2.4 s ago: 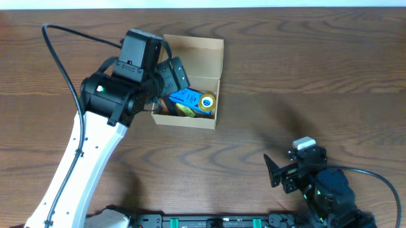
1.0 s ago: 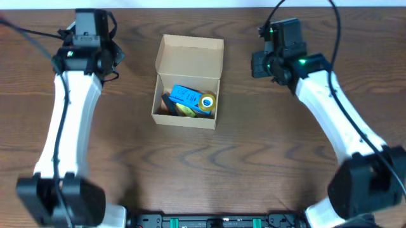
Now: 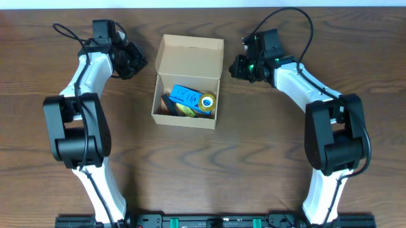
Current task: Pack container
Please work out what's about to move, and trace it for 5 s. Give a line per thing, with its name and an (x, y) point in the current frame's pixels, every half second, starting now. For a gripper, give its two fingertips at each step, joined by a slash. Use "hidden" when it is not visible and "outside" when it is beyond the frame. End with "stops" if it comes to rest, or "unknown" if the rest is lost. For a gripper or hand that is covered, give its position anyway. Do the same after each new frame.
cardboard box with hinged lid: (188, 82) (188, 81) (188, 80) (187, 78) (187, 78) (186, 88) (185, 97) (184, 101) stops
robot's left gripper: (146, 62)/(147, 62) (159, 57)/(159, 57) (160, 56)/(160, 56) (159, 54)/(159, 54) (160, 52)/(161, 52) (159, 59)/(159, 59) (147, 66)/(148, 66) (126, 80)/(126, 80) (120, 85)/(120, 84) (105, 96)/(134, 82) (106, 97)/(136, 84)
robot's right gripper: (231, 69)/(231, 69) (227, 65)/(227, 65) (221, 54)/(221, 54) (219, 52)/(219, 52) (217, 45)/(217, 45) (207, 47)/(207, 47) (183, 87)/(183, 87) (185, 99)/(185, 99) (182, 102)/(182, 102) (171, 107)/(195, 90) (201, 105)/(228, 85)

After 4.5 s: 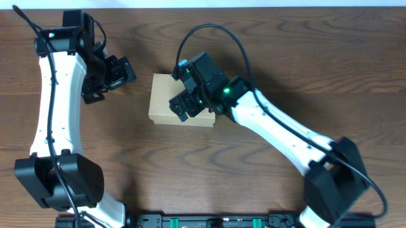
robot's left gripper: (105, 96)/(134, 82) (106, 97)/(136, 84) (113, 132)/(143, 124) (131, 138)/(158, 142) (124, 140)/(152, 140) (105, 148)/(137, 147) (108, 155)/(139, 156) (109, 157)/(140, 159) stops
robot's right gripper: (171, 107)/(195, 90) (201, 105)/(228, 85) (252, 135)/(282, 111) (259, 158)/(288, 135) (260, 165)/(289, 142) (260, 165)/(289, 142) (260, 165)/(289, 143) (260, 165)/(289, 143) (265, 162)/(296, 142) (272, 158)/(304, 147) (274, 156)/(305, 151)

